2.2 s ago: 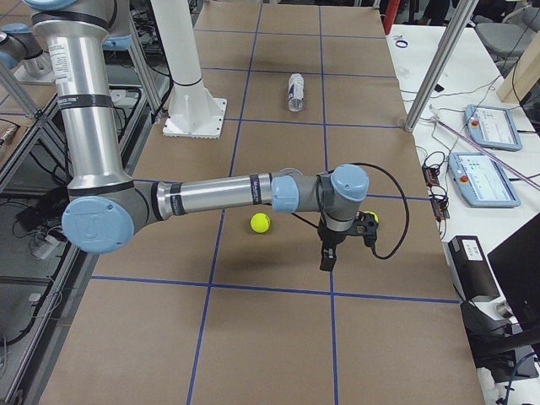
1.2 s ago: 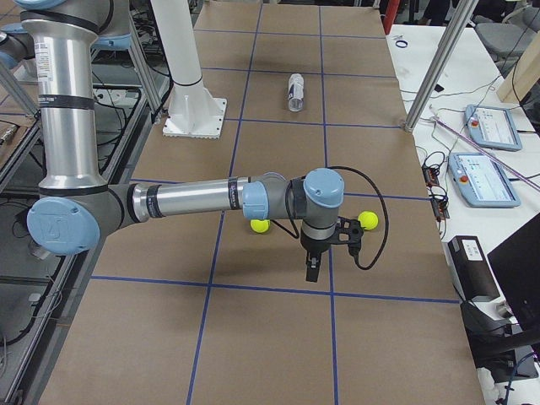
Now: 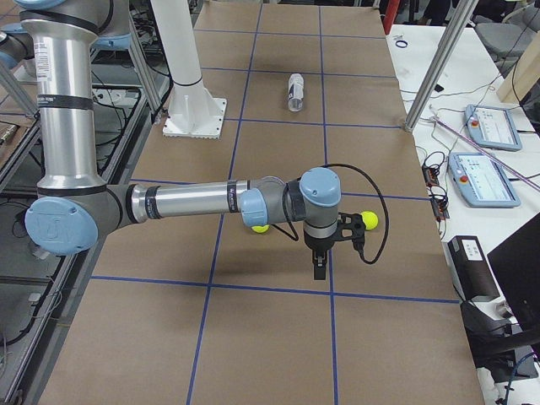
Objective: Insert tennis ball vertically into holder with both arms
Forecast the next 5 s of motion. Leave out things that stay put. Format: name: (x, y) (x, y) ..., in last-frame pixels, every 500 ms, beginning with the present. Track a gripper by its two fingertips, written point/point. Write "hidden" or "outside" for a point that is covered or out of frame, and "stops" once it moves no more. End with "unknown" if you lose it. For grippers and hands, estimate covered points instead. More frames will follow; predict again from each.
robot's left gripper: outside outside/(330, 3) (347, 19)/(334, 23) (336, 49)/(318, 51) (323, 64)/(305, 65) (314, 76)/(296, 76) (304, 89)/(286, 88) (301, 93)/(283, 93) (304, 97)/(286, 97) (304, 101)/(286, 101) (304, 105)/(286, 104)

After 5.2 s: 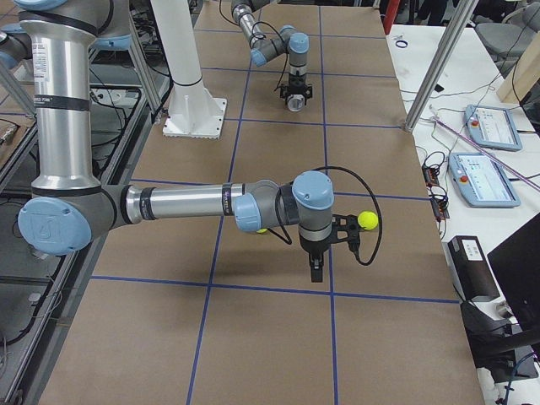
clear tennis ball can: (295, 92) (296, 92) (297, 92) (297, 91) (299, 84) (305, 82) (306, 87) (307, 92) (306, 95) (304, 98) (301, 102)
robot's left gripper: (304, 105)/(286, 105) (303, 106)/(285, 106) (304, 106)/(288, 106) (304, 105)/(289, 105) (309, 94)/(293, 96) (315, 89)/(298, 92) (318, 83)/(301, 86) (320, 75)/(303, 78) (318, 77)/(302, 79) (315, 81)/(300, 83) (312, 86)/(296, 89)

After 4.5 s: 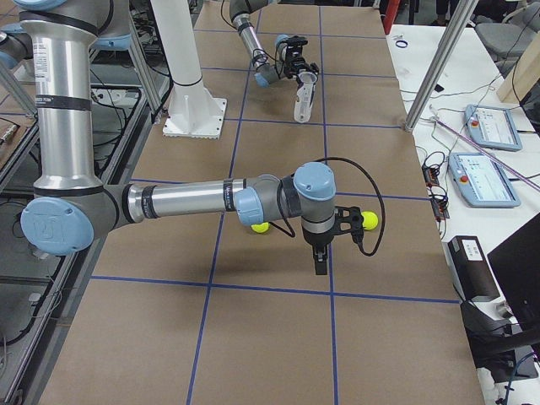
yellow tennis ball: (260, 223) (260, 223) (260, 223) (260, 223) (260, 223) (260, 223) (260, 223) (260, 223) (260, 223) (259, 224) (266, 212)
robot's left gripper: (316, 80)/(300, 83) (312, 86)/(296, 89) (308, 90)/(293, 92) stops
robot's right gripper: (320, 243)/(322, 271) (320, 243)/(321, 272) (319, 243)/(321, 272) (319, 238)/(319, 267) (319, 234)/(319, 262) (309, 216)/(307, 242) (288, 199)/(283, 223) (273, 202)/(269, 223) (264, 211)/(261, 232) (261, 215)/(259, 235) (260, 217)/(259, 232)

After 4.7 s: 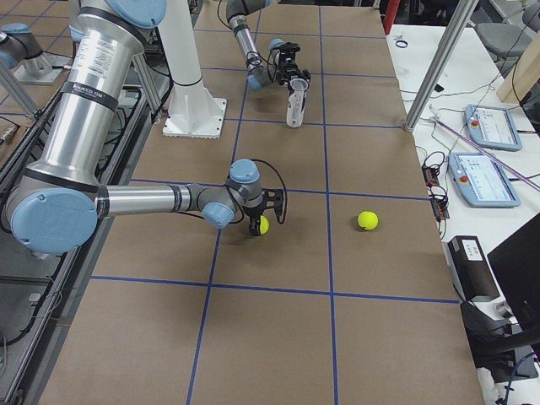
yellow tennis ball: (259, 224) (273, 199) (287, 173) (299, 147) (301, 117) (304, 86) (303, 74) (301, 78) (298, 83) (296, 85) (295, 87)
robot's right gripper: (260, 217)/(259, 234) (262, 212)/(261, 227) (287, 177)/(286, 191) (302, 121)/(301, 133) (305, 86)/(302, 99) (307, 70)/(302, 82) (303, 69)/(299, 80) (300, 70)/(295, 81) (297, 65)/(291, 80) stops

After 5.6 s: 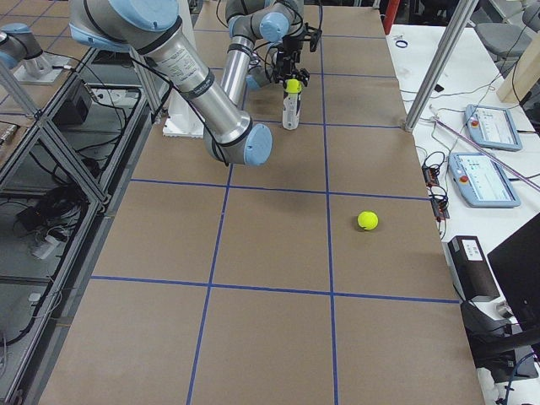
robot's left gripper: (305, 86)/(286, 88) (305, 82)/(286, 84) (306, 77)/(286, 79) (310, 73)/(291, 75) (310, 68)/(292, 71) (307, 78)/(290, 80) (304, 85)/(286, 86) (302, 88)/(284, 90) stops
robot's right gripper: (297, 64)/(290, 79) (297, 64)/(290, 79) (298, 61)/(292, 76) (306, 61)/(300, 77) (311, 79)/(308, 96) (315, 108)/(318, 125) (319, 128)/(324, 146) (328, 143)/(335, 161) (352, 173)/(360, 194) (371, 201)/(379, 224) (376, 203)/(381, 226)

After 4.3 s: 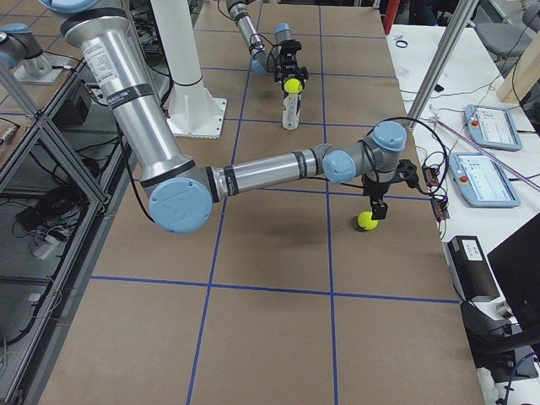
yellow tennis ball: (367, 220) (367, 220) (367, 220) (367, 220) (367, 220) (368, 213) (370, 195) (370, 175) (351, 132) (329, 106) (307, 82)
robot's right gripper: (365, 194)/(373, 216) (375, 204)/(382, 227) (375, 202)/(379, 224) (370, 203)/(374, 224) (365, 207)/(370, 226) (364, 214)/(368, 230) (368, 207)/(371, 221) (367, 170)/(368, 185) (346, 124)/(346, 138) (321, 82)/(317, 96) (301, 69)/(296, 81)

